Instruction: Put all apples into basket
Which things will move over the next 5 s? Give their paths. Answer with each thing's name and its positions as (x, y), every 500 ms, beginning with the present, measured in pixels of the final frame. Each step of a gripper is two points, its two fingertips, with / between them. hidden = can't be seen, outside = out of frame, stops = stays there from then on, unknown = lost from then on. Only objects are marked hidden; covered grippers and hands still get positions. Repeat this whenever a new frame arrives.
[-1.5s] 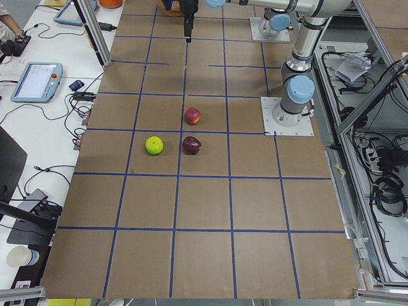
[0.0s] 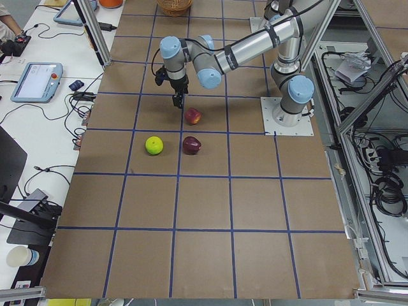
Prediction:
red-yellow apple: (193, 116) (193, 116) (193, 116) (189, 105) (187, 89) (190, 64) (191, 55) (190, 56) stops
robot's left gripper: (182, 112)/(187, 98) (187, 119)/(192, 106) (191, 121)/(196, 108) (190, 120)/(195, 109) (185, 93)/(189, 82) (190, 64)/(190, 54) (193, 60)/(193, 51) (189, 59)/(188, 48) (183, 70)/(185, 58) (178, 108)/(181, 95) (180, 138)/(184, 123)
robot's right gripper: outside outside outside outside outside outside outside outside outside (185, 15)/(189, 7) (184, 42)/(188, 34)

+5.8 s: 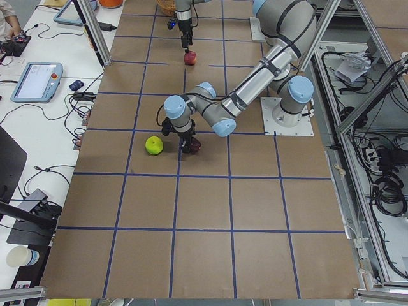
dark red apple: (191, 145) (190, 141) (189, 125) (189, 102) (190, 70) (190, 58) (190, 57) (189, 58) (189, 59) hidden hidden
robot's left gripper: (190, 151)/(193, 135) (189, 150)/(193, 136) (185, 129)/(189, 116) (187, 103)/(190, 91) (190, 74)/(190, 64) (190, 63)/(188, 53) (191, 61)/(190, 52) (188, 59)/(186, 47) (177, 77)/(178, 64) (163, 110)/(166, 95) (154, 135)/(158, 120)
robot's right gripper: (187, 54)/(191, 46) (188, 58)/(191, 51) (187, 63)/(190, 56) (185, 57)/(188, 51) (174, 26)/(178, 21) outside outside outside outside outside outside

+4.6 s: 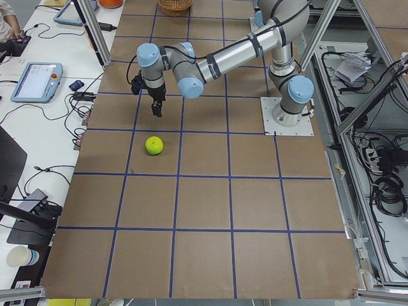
green apple: (154, 145) (154, 145) (154, 144) (155, 131) (155, 119) (159, 106) (167, 93) (174, 79) (179, 71) (182, 65) (185, 59)
robot's left gripper: (161, 114)/(164, 100) (153, 138)/(157, 123) (152, 152)/(156, 137) (153, 155)/(156, 139) (150, 143)/(154, 128) (158, 114)/(162, 100) (170, 100)/(171, 86) (177, 84)/(177, 72) (183, 65)/(180, 55) (187, 64)/(185, 55) (185, 61)/(182, 50)
robot's right gripper: outside (167, 2)/outside (170, 31)/(177, 24) (178, 54)/(185, 47) (185, 61)/(192, 53) (187, 64)/(193, 56) (184, 63)/(189, 56) (174, 34)/(180, 28) (171, 1)/outside outside outside

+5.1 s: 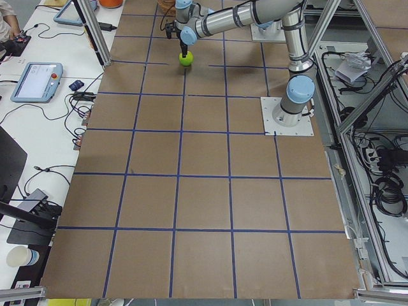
robot's left gripper: (184, 58)/(182, 47) (182, 48)/(182, 37) (184, 45)/(185, 34) (186, 51)/(187, 39) (188, 53)/(188, 41) stops
robot's right gripper: outside outside outside (172, 9)/(179, 3) (177, 41)/(184, 33) (183, 55)/(189, 46) (183, 61)/(190, 52) (185, 63)/(191, 53) (185, 64)/(190, 56) (179, 53)/(185, 46) (177, 15)/(182, 8)

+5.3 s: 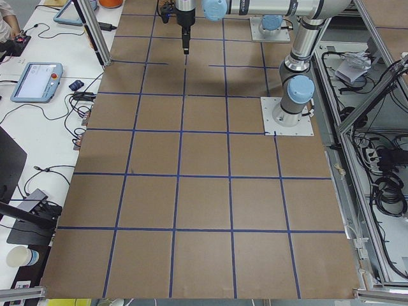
robot's right gripper: (180, 1)/outside outside (175, 2)/outside (173, 3)/outside outside outside outside outside outside stops

